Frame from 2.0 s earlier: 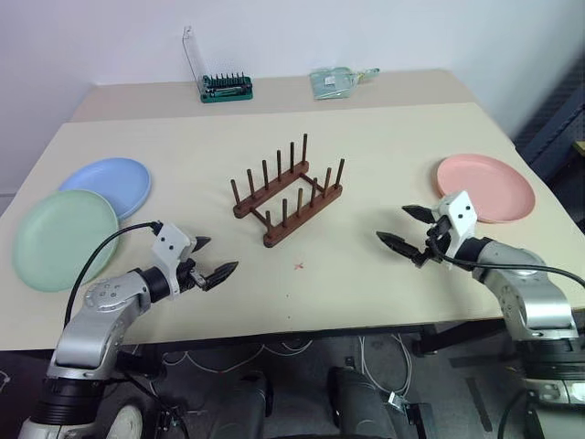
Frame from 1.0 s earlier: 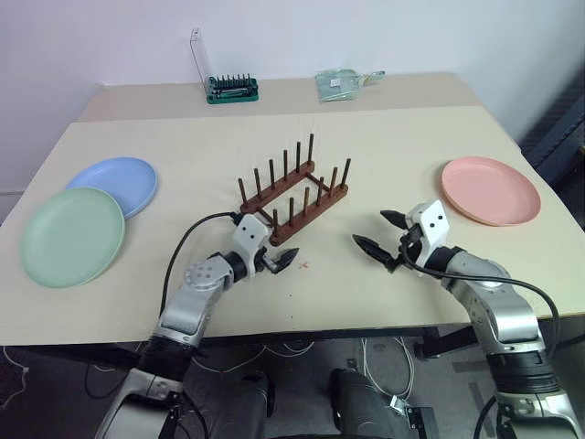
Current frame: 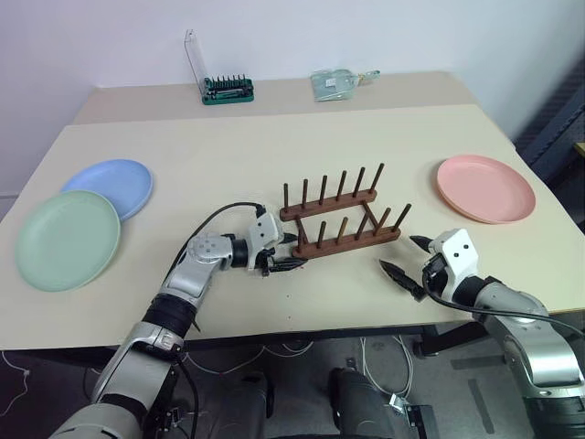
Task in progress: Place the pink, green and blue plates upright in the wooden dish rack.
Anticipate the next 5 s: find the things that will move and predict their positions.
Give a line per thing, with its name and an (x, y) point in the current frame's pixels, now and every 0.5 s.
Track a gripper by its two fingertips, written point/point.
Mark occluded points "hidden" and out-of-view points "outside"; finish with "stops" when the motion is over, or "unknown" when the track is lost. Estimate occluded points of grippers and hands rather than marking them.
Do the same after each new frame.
wooden dish rack: (341, 216) (347, 218) (346, 207) (345, 193) (342, 192) (343, 192) (349, 193) (348, 192) stops
pink plate: (486, 188) (493, 194) (494, 195) (486, 191) (484, 189) (469, 138) (439, 90) (426, 113) (413, 137) (406, 156) (401, 155)
green plate: (68, 241) (77, 237) (80, 236) (72, 241) (69, 243) (70, 242) (76, 238) (73, 239) (71, 240) (71, 239) (64, 241)
blue plate: (105, 192) (114, 190) (117, 190) (109, 193) (105, 195) (106, 194) (112, 189) (110, 190) (107, 191) (108, 189) (101, 192)
left gripper: (298, 237)/(308, 261) (303, 264)/(306, 274) (312, 248)/(314, 252) (292, 222)/(294, 226) (324, 250)/(325, 253) (318, 249)/(320, 253) (313, 249)/(314, 252) (313, 248)/(314, 251) (313, 247)/(314, 250) (309, 227)/(311, 231) (115, 178)/(138, 177)
right gripper: (409, 237)/(379, 261) (396, 242)/(386, 252) (377, 234)/(374, 237) (379, 229)/(376, 231) (462, 212)/(456, 223) (455, 164)/(443, 171) (443, 112)/(424, 117) (443, 107)/(430, 112) (443, 103)/(436, 107) (475, 88)/(458, 89) (348, 124)/(331, 159)

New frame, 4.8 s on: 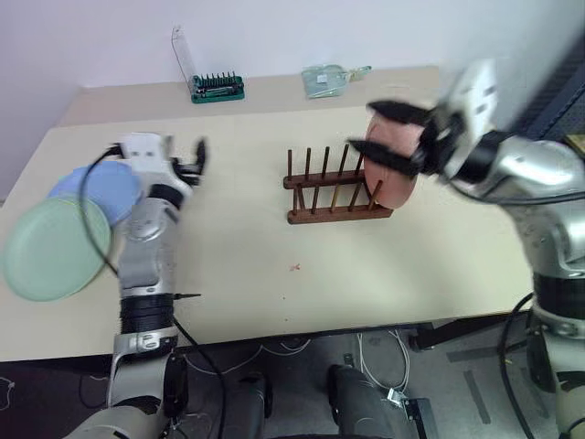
wooden dish rack: (339, 189) (353, 191) (353, 191) (353, 191) (350, 190) (346, 190) stops
pink plate: (394, 154) (411, 158) (411, 158) (411, 158) (407, 157) (403, 156) stops
green plate: (57, 248) (75, 231) (83, 225) (101, 183) (171, 154) (240, 125) (307, 78) (367, 101) (369, 119) (359, 147) (355, 156)
blue plate: (93, 196) (113, 186) (114, 185) hidden hidden hidden (96, 193) stops
left gripper: (170, 137)/(203, 138) (32, 240)/(41, 235) (45, 248)/(53, 248) (57, 216)/(64, 220) (82, 161)/(96, 156) (108, 107)/(129, 92) (80, 64)/(111, 42) (250, 195)/(272, 209) (265, 210)/(284, 227) (268, 212)/(288, 228) (209, 188)/(236, 189)
right gripper: (367, 104)/(347, 141) (319, 153)/(306, 186) (320, 156)/(307, 188) (321, 153)/(303, 198) (313, 148)/(303, 179) (305, 142)/(303, 161) (316, 117)/(305, 123) (365, 108)/(359, 111) (369, 121)/(363, 123) (354, 128)/(346, 131) (355, 88)/(329, 117)

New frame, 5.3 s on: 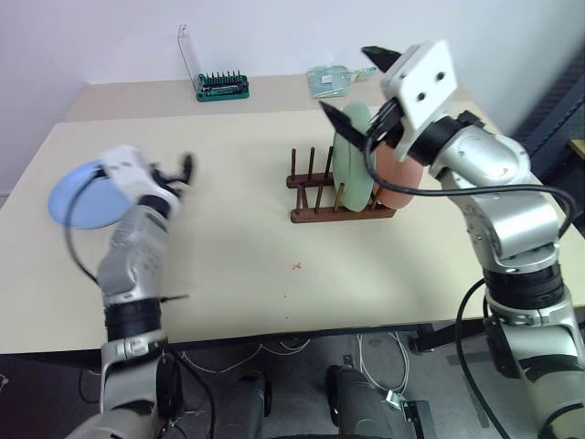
blue plate: (97, 193) (92, 179) (78, 200) (73, 203) (79, 194) (134, 115) (236, 62) (271, 71) (271, 69) (276, 51) (308, 98)
left gripper: (154, 165)/(189, 154) (80, 201)/(97, 192) (88, 194)/(104, 191) (76, 187)/(84, 184) (63, 213)/(70, 213) (111, 150)/(117, 150) (191, 98)/(196, 100) (177, 97)/(183, 100) (102, 80)/(111, 81) (84, 126)/(93, 126) (229, 193)/(239, 196)
right gripper: (362, 49)/(319, 102) (337, 69)/(302, 122) (338, 79)/(304, 129) (335, 84)/(302, 133) (334, 87)/(301, 136) (319, 95)/(292, 149) (288, 113)/(280, 166) (276, 120)/(278, 160) (273, 119)/(275, 143) (277, 94)/(269, 99) (304, 96)/(298, 98)

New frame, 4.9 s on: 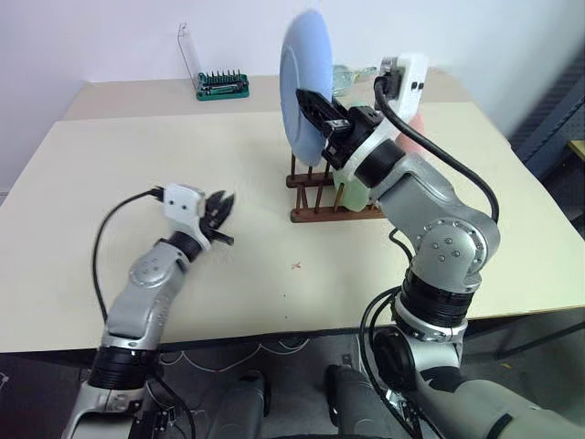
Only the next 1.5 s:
blue plate: (306, 89) (316, 134) (315, 146) (318, 158)
left gripper: (224, 191)/(234, 194) (248, 199)/(258, 205) stops
right gripper: (303, 90)/(296, 91) (312, 121)/(306, 123) (335, 80)/(308, 95) (384, 24)/(339, 58)

